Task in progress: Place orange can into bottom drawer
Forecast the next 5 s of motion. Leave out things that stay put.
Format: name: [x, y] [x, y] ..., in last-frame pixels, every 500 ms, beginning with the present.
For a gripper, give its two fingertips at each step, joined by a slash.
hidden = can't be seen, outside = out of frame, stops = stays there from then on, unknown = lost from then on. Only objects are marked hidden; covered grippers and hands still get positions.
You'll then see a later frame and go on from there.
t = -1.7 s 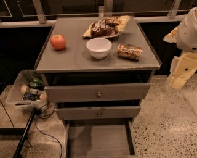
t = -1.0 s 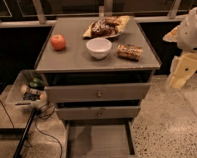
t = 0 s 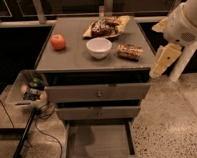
robot gripper: [154, 76]/[152, 28] [143, 72]/[147, 33] [135, 69]/[141, 34] [127, 68]/[134, 34] [123, 68]/[129, 36] [126, 69]/[132, 37] [127, 69]/[134, 38] [127, 66]/[134, 40] [127, 62]/[132, 44] [127, 60]/[130, 47] [127, 60]/[130, 48]

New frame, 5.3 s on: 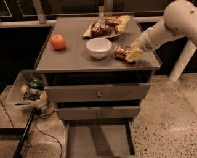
orange can: [127, 54] [131, 53] [139, 52] [147, 64] [151, 82] [156, 87] [151, 90] [138, 107] [129, 125] [122, 129] [120, 131]
robot gripper: [127, 60]/[130, 48] [131, 60]/[134, 46] [139, 61]/[143, 45] [147, 75]/[151, 56] [150, 94]/[157, 74] [153, 100]/[161, 79] [149, 103]/[157, 82] [136, 119]/[143, 100] [128, 136]/[133, 118] [121, 139]/[125, 123] [119, 140]/[123, 124]

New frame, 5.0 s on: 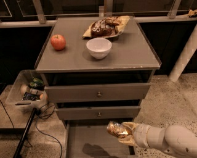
orange can: [120, 131] [117, 131] [115, 131] [112, 135] [109, 138] [110, 136] [110, 134] [110, 132] [110, 130] [107, 131] [105, 133]
robot gripper: [119, 140]/[123, 124] [117, 140]/[120, 125] [115, 140]/[118, 126] [112, 143]/[115, 129] [109, 145]/[113, 132] [109, 143]/[113, 131] [110, 141]/[113, 129] [109, 138]/[112, 128] [109, 135]/[113, 126] [106, 137]/[109, 127] [105, 139]/[107, 128]

